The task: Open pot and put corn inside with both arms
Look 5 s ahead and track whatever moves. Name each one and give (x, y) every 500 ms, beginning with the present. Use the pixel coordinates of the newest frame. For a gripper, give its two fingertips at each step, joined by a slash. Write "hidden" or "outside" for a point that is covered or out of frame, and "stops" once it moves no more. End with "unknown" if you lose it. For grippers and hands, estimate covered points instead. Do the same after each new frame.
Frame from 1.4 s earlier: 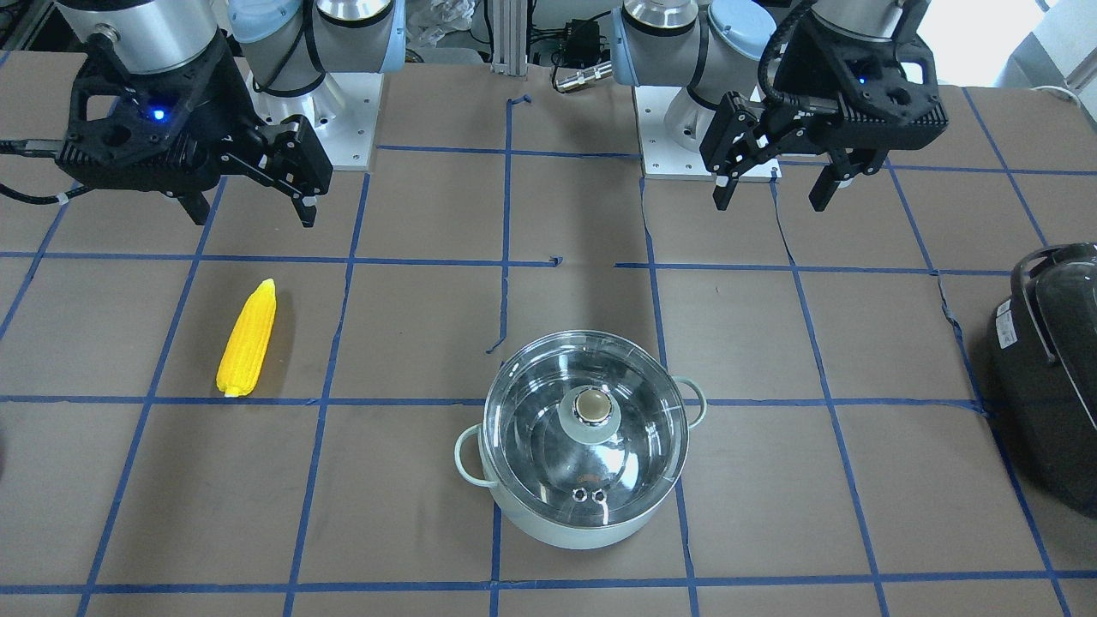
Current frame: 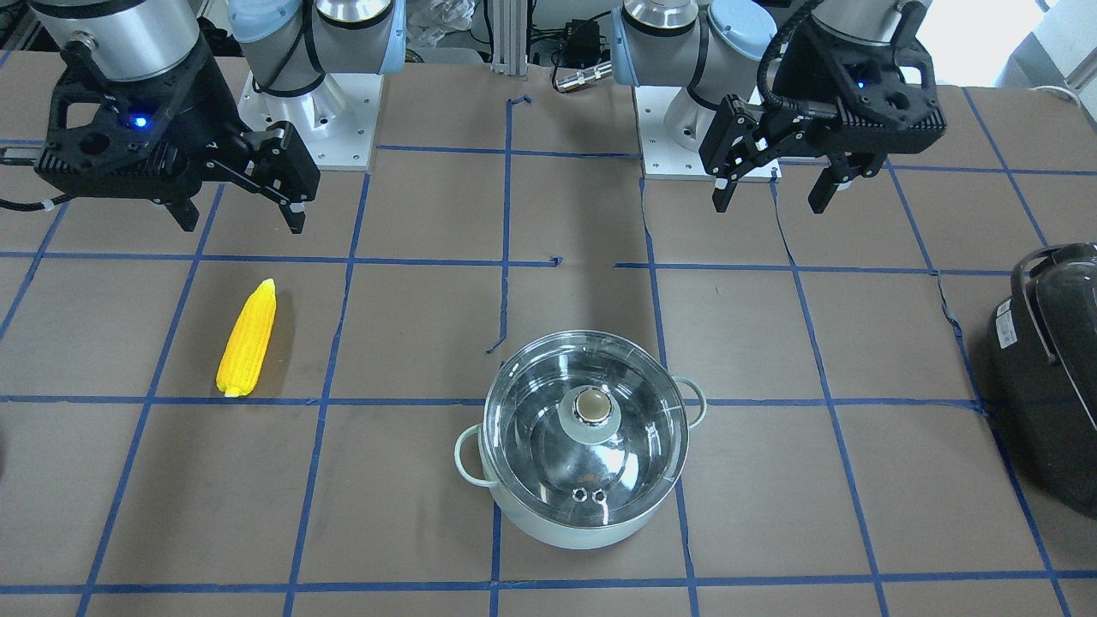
yellow corn cob: (247, 341) (247, 341) (247, 341) (247, 341) (247, 341) (246, 341) (246, 341) (245, 341) (273, 368) (302, 396) (339, 421)
glass pot lid: (586, 425) (586, 425) (586, 425) (586, 425) (586, 425) (587, 425) (588, 425) (590, 425) (680, 418) (774, 411) (855, 405)
robot's left gripper: (809, 208)/(721, 207) (810, 207)/(722, 206) (799, 226)/(712, 227) (693, 327)/(609, 329) (647, 387)/(567, 388) (631, 412)/(557, 411) (620, 417)/(564, 416) (615, 417)/(573, 416) (644, 385)/(598, 384) (806, 383)/(761, 381) (891, 398)/(853, 393)
robot's right gripper: (297, 227)/(199, 224) (294, 227)/(196, 224) (239, 242)/(141, 235) (200, 286)/(113, 285) (240, 334)/(168, 334) (268, 340)/(205, 340) (269, 346)/(224, 346) (263, 349)/(232, 348) (239, 366)/(215, 366) (261, 395)/(232, 396) (369, 426)/(338, 426)

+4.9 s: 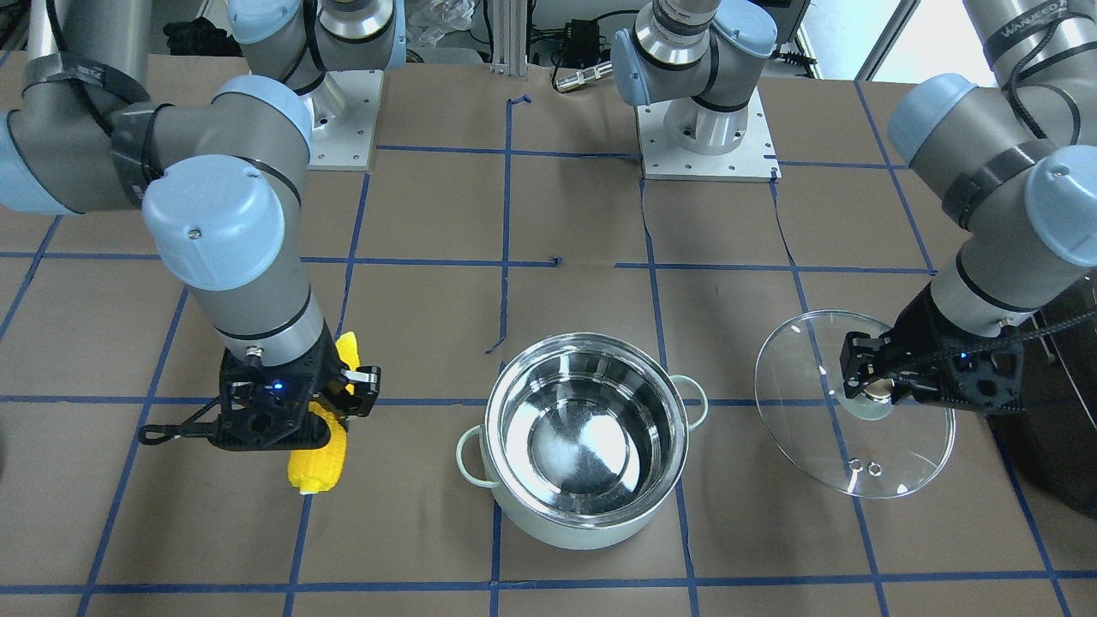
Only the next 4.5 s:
yellow corn cob: (327, 420) (413, 431) (499, 442) (585, 453) stops
robot's left gripper: (887, 399)/(848, 394) (898, 405)/(863, 401) (891, 402)/(857, 400) (873, 402)/(841, 401) (877, 408)/(839, 407) (931, 418)/(863, 415) (903, 375)/(823, 368) (782, 279)/(693, 268) (773, 234)/(683, 222) (771, 226)/(681, 214)
robot's right gripper: (348, 423)/(318, 424) (508, 431)/(478, 432) (587, 432)/(559, 435) (607, 426)/(570, 432) (606, 404)/(531, 420) (449, 330)/(354, 331) (333, 240)/(239, 235) (327, 229)/(232, 225) (318, 226)/(223, 222) (319, 225)/(224, 222)

